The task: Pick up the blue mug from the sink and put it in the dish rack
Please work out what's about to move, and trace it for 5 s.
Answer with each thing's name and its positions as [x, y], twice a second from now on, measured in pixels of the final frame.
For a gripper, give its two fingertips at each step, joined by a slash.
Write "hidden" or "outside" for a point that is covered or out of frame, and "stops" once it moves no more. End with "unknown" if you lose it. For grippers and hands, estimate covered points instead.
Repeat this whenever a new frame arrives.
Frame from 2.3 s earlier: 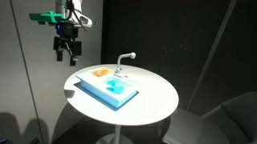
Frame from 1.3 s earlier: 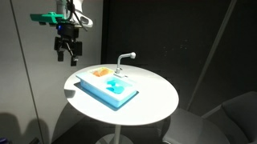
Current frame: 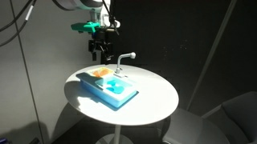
gripper: [107, 65]/[95, 61] [118, 70]/[106, 66] [121, 75]/[109, 71] [120, 78]/[109, 75] [115, 78]/[105, 73] [113, 78]/[105, 73] [110, 80]/[102, 74] [110, 82]/[102, 77] [109, 86]/[102, 80] [109, 88]/[102, 82] [110, 89]/[102, 84]

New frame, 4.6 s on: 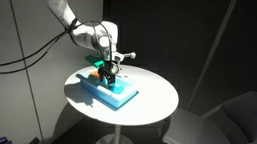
blue mug: [110, 90] [110, 90] [110, 90] [111, 90] [111, 90] [111, 89] [110, 88] [107, 85] [103, 81] [97, 74] [92, 67]
gripper: [109, 89]/[102, 82] [110, 90]/[102, 84] [110, 92]/[101, 86] [111, 93]/[102, 87] [110, 92]/[104, 88] [107, 90]/[107, 89] [106, 89]/[106, 88] [105, 84]/[104, 84] [102, 80]/[101, 80] [95, 73]/[95, 73] [89, 66]/[89, 66]

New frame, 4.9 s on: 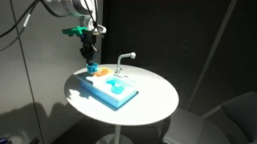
blue mug: [92, 68] [96, 63] [99, 63] [99, 62] [99, 63] [99, 63] [99, 64] [99, 67] [100, 73] stops
gripper: [90, 67]/[89, 67] [93, 63]/[93, 62] [97, 63]/[96, 63] [96, 61]/[96, 61] [98, 61]/[98, 61] [97, 63]/[96, 63] [95, 64]/[94, 64] [96, 65]/[95, 65] [99, 65]/[94, 64] [102, 64]/[91, 63] [99, 64]/[89, 63]

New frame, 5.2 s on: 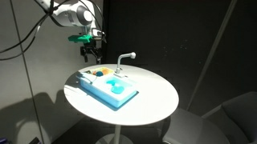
gripper: [98, 64]/[87, 63] [93, 62]/[84, 61] [89, 58]/[79, 57] [84, 55]/[73, 53] [78, 53]/[68, 50] [79, 52]/[69, 49] [78, 50]/[68, 47] stops

